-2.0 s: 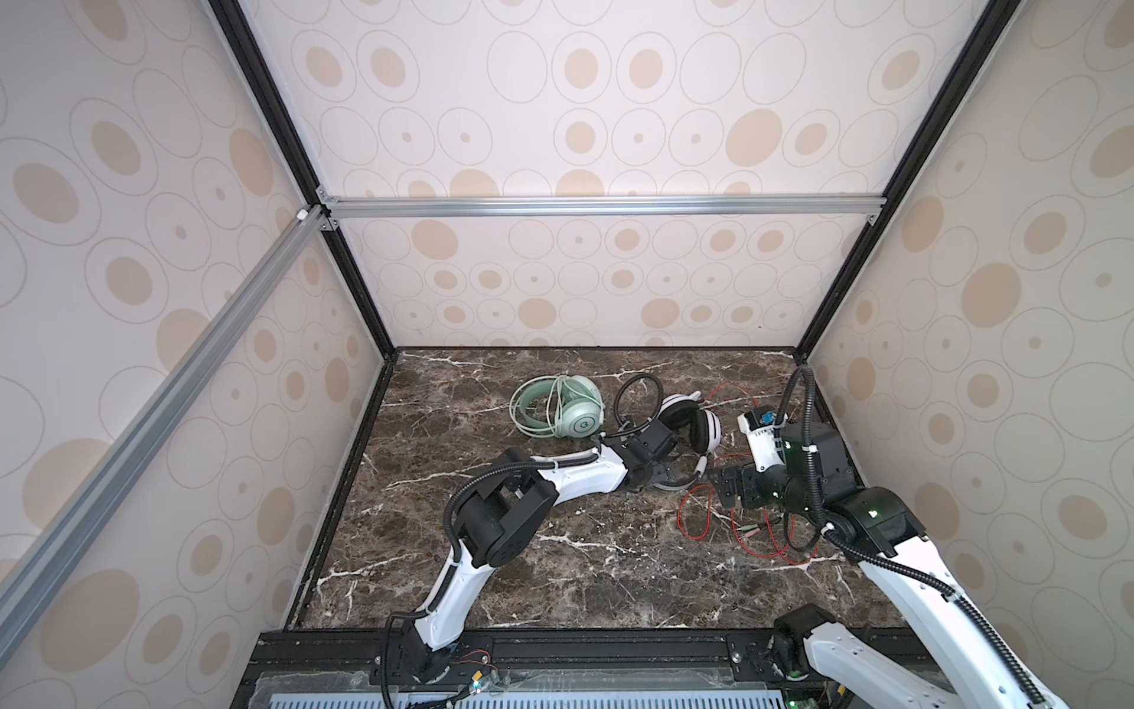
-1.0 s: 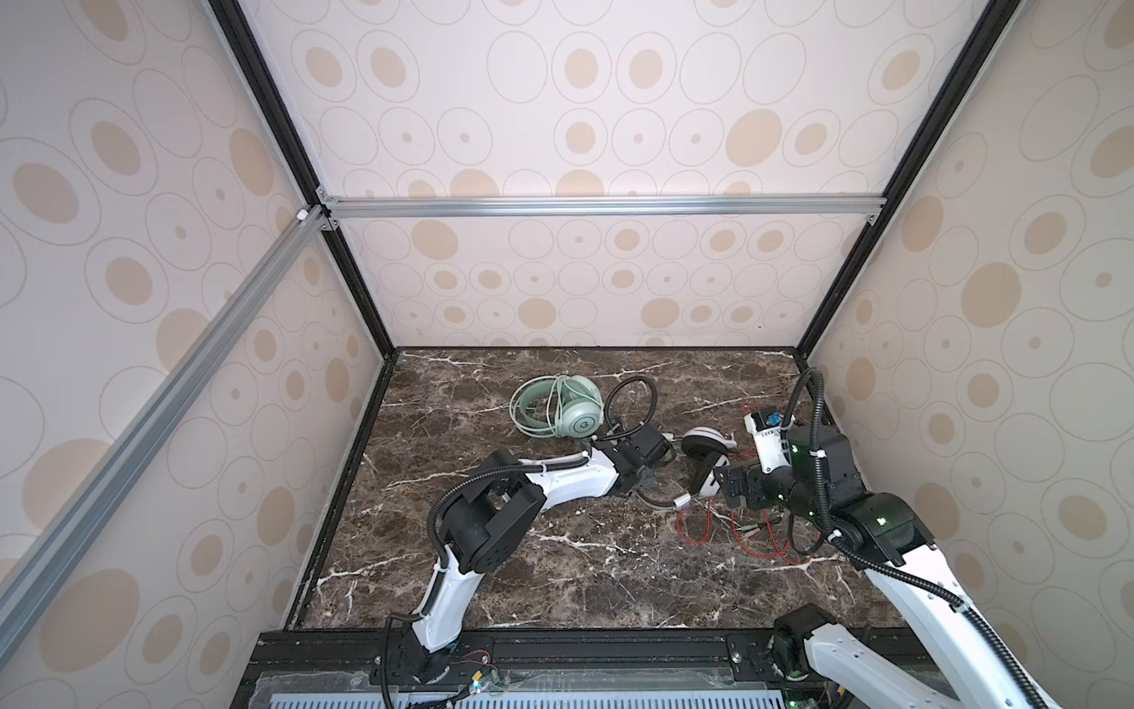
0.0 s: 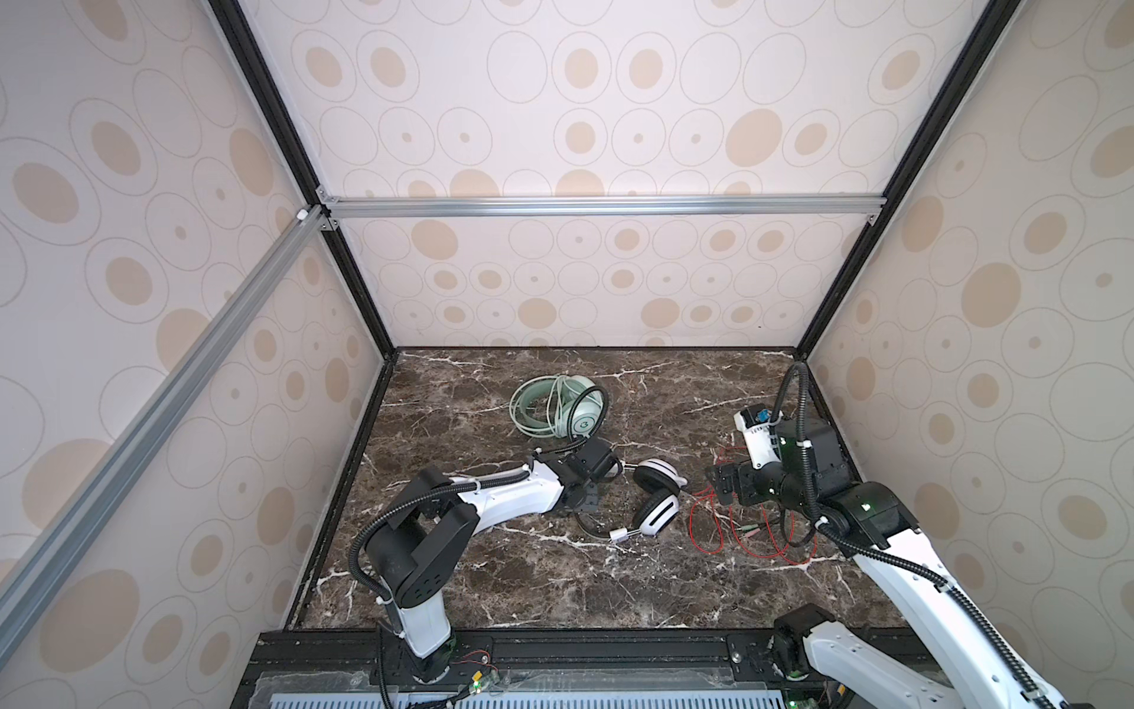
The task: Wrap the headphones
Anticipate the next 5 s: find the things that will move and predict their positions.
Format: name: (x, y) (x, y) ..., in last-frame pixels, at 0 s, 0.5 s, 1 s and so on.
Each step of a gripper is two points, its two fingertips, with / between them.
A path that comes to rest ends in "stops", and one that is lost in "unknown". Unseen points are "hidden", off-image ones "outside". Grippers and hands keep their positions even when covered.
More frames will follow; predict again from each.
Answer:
white and black headphones: (634, 496) (631, 496) (631, 496) (631, 496) (631, 495) (628, 480) (610, 430) (593, 410) (597, 402) (600, 387) (605, 368)
left gripper: (587, 505)/(574, 496) (584, 503)/(571, 494) (584, 507)/(573, 498) (583, 511)/(574, 502) (580, 510)/(573, 502) (576, 481)/(569, 474) (550, 428)/(545, 421) (530, 406)/(526, 399) (528, 393)/(524, 386) (527, 379)/(523, 372) (529, 363)/(525, 355)
right gripper: (703, 470)/(711, 487) (702, 468)/(709, 486) (702, 468)/(709, 486) (702, 469)/(709, 487) (707, 472)/(714, 490) (713, 485)/(719, 503) (685, 467)/(696, 488) (675, 458)/(693, 479) (662, 449)/(683, 466) (655, 438)/(675, 456) (660, 437)/(678, 456)

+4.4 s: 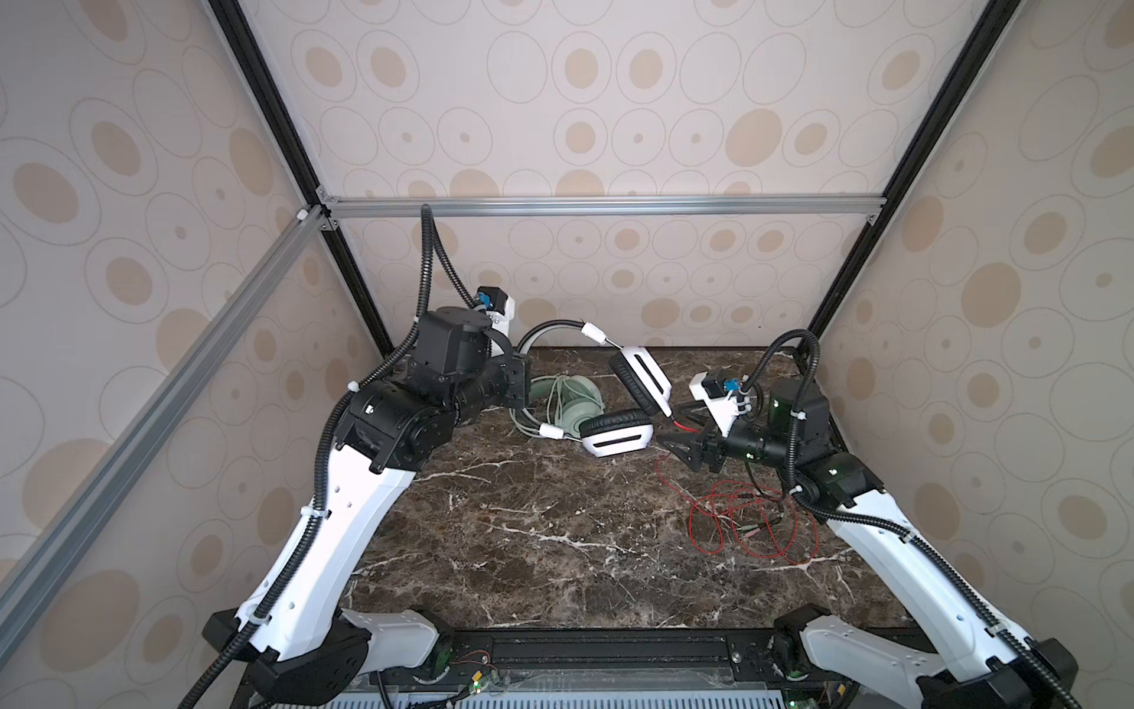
white and black headphones: (599, 390) (604, 371) (609, 352) (604, 340) (600, 333) (597, 327) (589, 328) (572, 331) (556, 334) (541, 342) (542, 373)
red headphone cable: (741, 509) (739, 503) (737, 497) (736, 494) (735, 491) (734, 489) (732, 488) (729, 483) (725, 479) (719, 482) (709, 495)
left gripper: (526, 381)/(523, 374) (529, 365)/(525, 357) (531, 349)/(528, 341) (527, 340)/(524, 331) (525, 334)/(521, 325) (522, 329)/(519, 320) (516, 331)/(512, 322) (503, 339)/(498, 331) (490, 348)/(485, 339) (477, 361)/(471, 352) (477, 384)/(471, 375)
right gripper: (654, 438)/(675, 456) (660, 437)/(678, 456) (665, 436)/(680, 457) (671, 441)/(685, 462) (673, 448)/(688, 468) (675, 454)/(690, 472) (679, 453)/(691, 468) (690, 452)/(699, 463) (701, 450)/(707, 458) (689, 461)/(695, 468) (644, 448)/(649, 453)

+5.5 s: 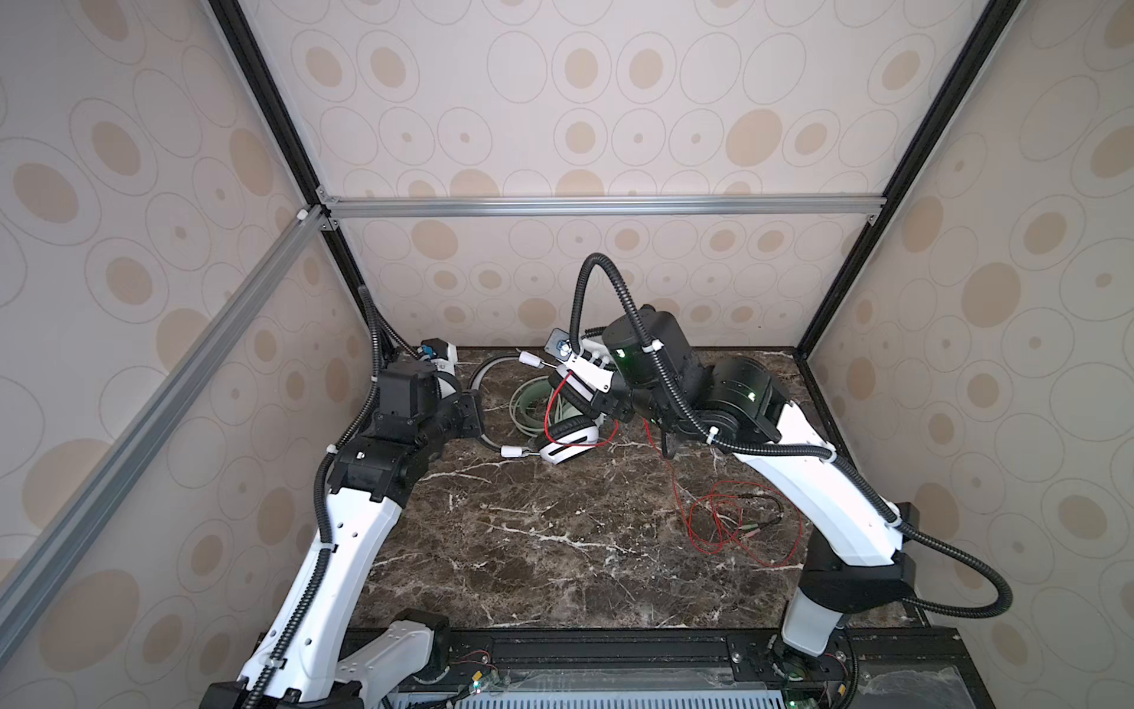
white and black headphones: (547, 409) (565, 427) (572, 435) (577, 428) (580, 421) (581, 408) (580, 390) (577, 375) (577, 370) stops
red headphone cable: (691, 482) (687, 479) (686, 481) (687, 482) (687, 482) (685, 478) (683, 471) (680, 465) stops
left gripper: (480, 413)/(477, 404) (496, 423)/(494, 413) (507, 418)/(506, 408) (514, 405)/(514, 396) (518, 397)/(518, 388) (517, 384)/(517, 375) (515, 369)/(515, 361) (513, 359)/(513, 350) stops
right gripper: (597, 404)/(602, 409) (602, 379)/(607, 384) (605, 375)/(611, 381) (614, 379)/(620, 384) (631, 389)/(635, 395) (634, 416)/(638, 421) (628, 442)/(631, 447) (618, 455)/(622, 460) stops

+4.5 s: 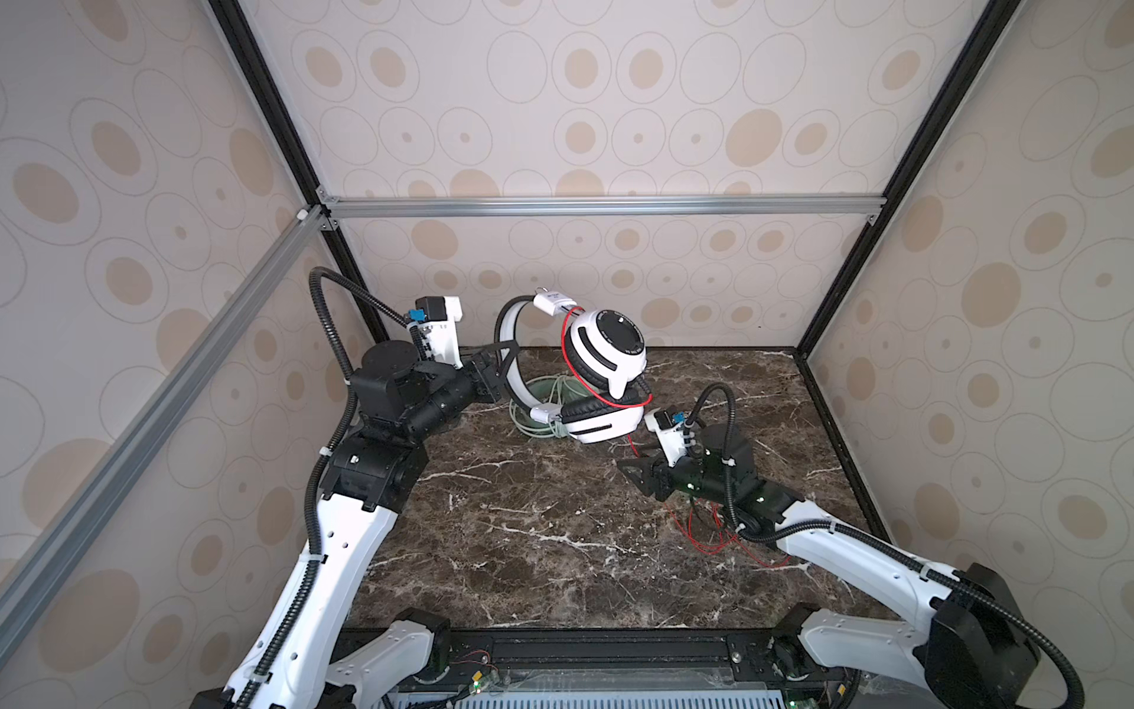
white and black headphones: (576, 365) (576, 364) (576, 363) (567, 346) (555, 333) (545, 340) (537, 357) (540, 392) (553, 427) (564, 452) (574, 469)
red headphone cable: (675, 461) (674, 461) (673, 461) (663, 452) (649, 450) (635, 455) (629, 468) (639, 487) (659, 499) (668, 497) (674, 497)
left gripper: (510, 354)/(508, 346) (510, 354)/(508, 346) (510, 354)/(508, 346) (500, 351)/(496, 342) (485, 358)/(480, 349) (480, 371)/(474, 362) (479, 385)/(472, 376) (486, 405)/(479, 396) (498, 424)/(493, 415) (508, 434)/(504, 425) (517, 439)/(514, 430)
right gripper: (617, 461)/(620, 466) (619, 463)/(623, 468) (622, 464)/(626, 470) (627, 463)/(631, 468) (626, 482)/(629, 487) (617, 507)/(621, 513) (606, 513)/(611, 519) (599, 501)/(604, 506) (600, 477)/(605, 483) (613, 454)/(618, 460) (624, 437)/(630, 442)

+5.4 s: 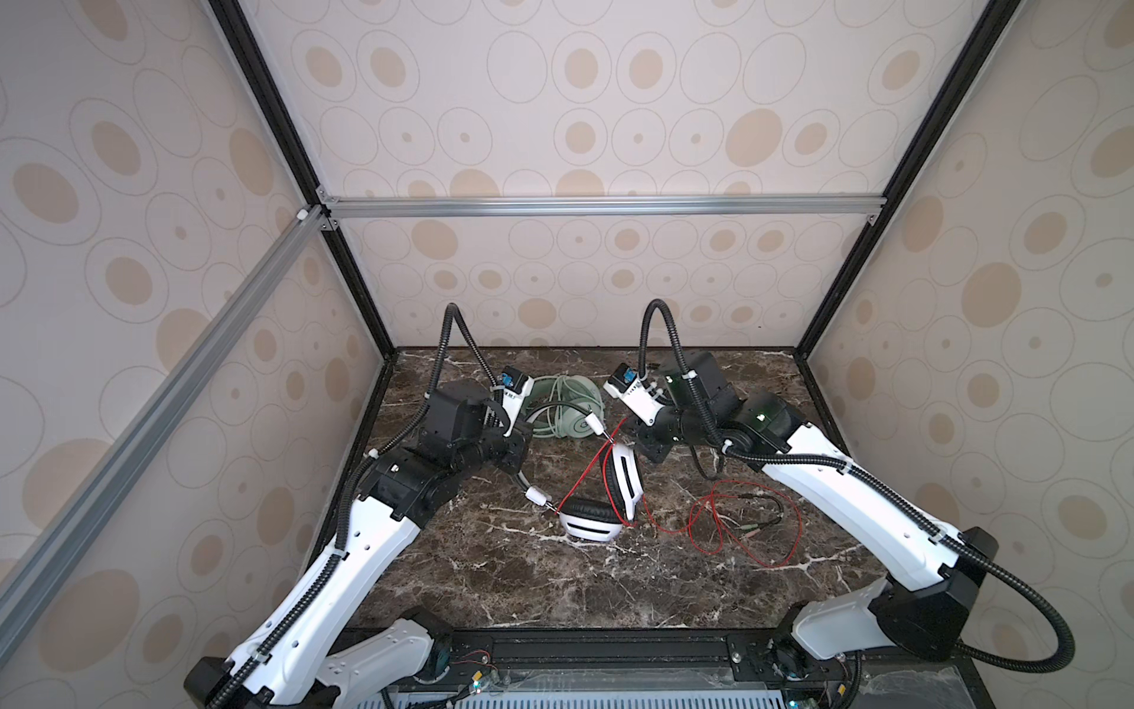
white and black headphones: (581, 479) (590, 463) (599, 443) (603, 411) (605, 383) (597, 357) (586, 330) (578, 313) (569, 319) (562, 367) (553, 388)
red headphone cable: (675, 500) (675, 496) (677, 486) (666, 468) (658, 449) (653, 429) (646, 416) (633, 412) (617, 418) (613, 459) (618, 470)
left gripper: (523, 445)/(521, 436) (528, 418)/(528, 409) (533, 395)/(533, 386) (532, 369)/(531, 359) (530, 344)/(528, 334) (522, 328)/(521, 317) (511, 326)/(509, 315) (506, 334)/(500, 323) (505, 349)/(498, 340) (507, 386)/(500, 378) (505, 395)/(498, 386)
right gripper: (634, 434)/(640, 440) (641, 432)/(645, 438) (650, 450)/(654, 456) (647, 460)/(651, 466) (641, 465)/(645, 471) (637, 467)/(640, 472) (637, 474)/(640, 480) (632, 487)/(635, 492) (617, 507)/(622, 512) (599, 510)/(604, 516) (602, 502)/(608, 507)

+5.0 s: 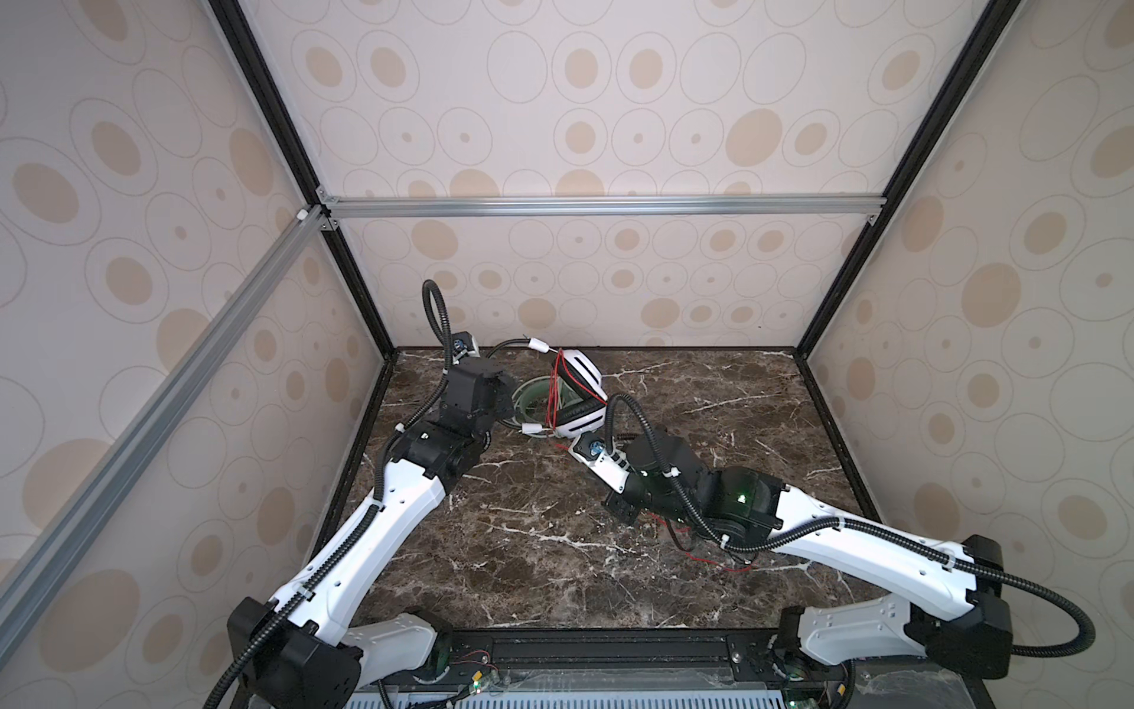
white and black headphones: (553, 388) (562, 422) (573, 456) (585, 479) (595, 481) (603, 473) (611, 459) (619, 422) (627, 385) (617, 338) (608, 308)
red headphone cable: (618, 470) (639, 484) (652, 491) (659, 495) (661, 495) (661, 492) (661, 485) (660, 463) (659, 440) (652, 403) (647, 378)
left gripper: (505, 395)/(498, 386) (511, 418)/(505, 409) (518, 439)/(514, 430) (527, 451)/(525, 442) (536, 442)/(535, 432) (543, 422)/(543, 412) (550, 398)/(550, 388) (555, 360)/(554, 349) (559, 321)/(557, 311) (541, 287)/(538, 277) (526, 268)/(523, 257)
right gripper: (602, 502)/(608, 507) (607, 484)/(613, 489) (624, 456)/(630, 461) (641, 432)/(646, 437) (651, 427)/(656, 432) (660, 429)/(664, 434) (667, 432)/(671, 437) (664, 439)/(668, 444) (661, 445)/(665, 451) (643, 444)/(646, 449) (629, 441)/(633, 447)

